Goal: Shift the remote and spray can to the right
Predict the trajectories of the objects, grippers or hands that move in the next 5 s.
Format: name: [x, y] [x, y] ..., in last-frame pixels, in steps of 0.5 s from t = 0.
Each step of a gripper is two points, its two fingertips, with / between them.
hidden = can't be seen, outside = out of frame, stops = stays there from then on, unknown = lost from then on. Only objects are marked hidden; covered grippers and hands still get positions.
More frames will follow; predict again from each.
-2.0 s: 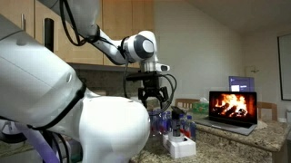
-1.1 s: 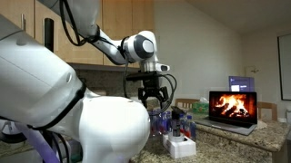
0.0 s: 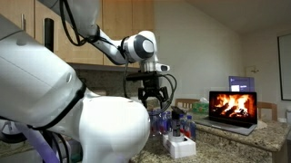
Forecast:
gripper: [162, 110]/[147, 109] [162, 110]/[147, 109] [162, 110]/[147, 109] [162, 110]/[147, 109] [162, 110]/[147, 109] [162, 110]/[147, 109] [167, 103]/[151, 103] [190, 92]/[173, 95] [194, 92]/[178, 94] [189, 94]/[174, 97] [183, 101]/[170, 102]

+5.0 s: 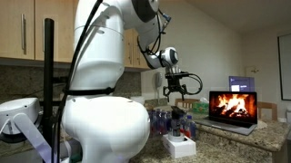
black remote: [179, 110] [179, 110] [179, 110] [179, 110] [179, 110] [179, 110] [182, 109] [187, 112] [190, 119] [190, 127] [199, 136]
gripper: [183, 101]/[170, 102] [185, 106]/[172, 106] [186, 107]/[173, 107] [181, 109]/[174, 109] [180, 110]/[174, 110] [180, 110]/[174, 109] [184, 108]/[178, 108] [192, 109]/[186, 108] [194, 119]/[187, 117] [197, 128]/[190, 125] [204, 138]/[197, 134]

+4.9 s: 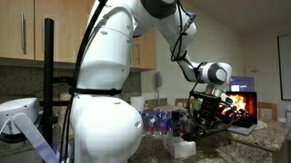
black remote: [197, 135] [207, 139] [216, 141] hidden hidden hidden hidden hidden hidden hidden hidden
gripper: [203, 136]/[196, 132] [216, 145]/[208, 141] [220, 142]/[211, 139] [208, 130]/[199, 128] [190, 118]/[189, 118] [184, 102]/[183, 102] [186, 102]/[180, 103] [184, 111]/[172, 112] [181, 112]/[169, 112] [183, 115]/[169, 114] [180, 117]/[172, 117]

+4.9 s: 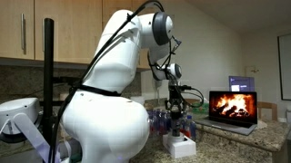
black spray can: [176, 125] [180, 125] [195, 125] [209, 128] [217, 134] [233, 146] [243, 152] [249, 156] stops
white tape roll: [176, 137] [178, 136] [194, 139] [197, 145] stops
gripper: [180, 117]/[172, 117] [184, 117]/[176, 117] [200, 116]/[191, 115] [215, 120]/[204, 119] [221, 126]/[210, 123] [238, 136]/[226, 132] [248, 140]/[235, 135] [253, 142]/[240, 137] [253, 146]/[241, 141] [257, 146]/[238, 137] [255, 123]/[234, 116]

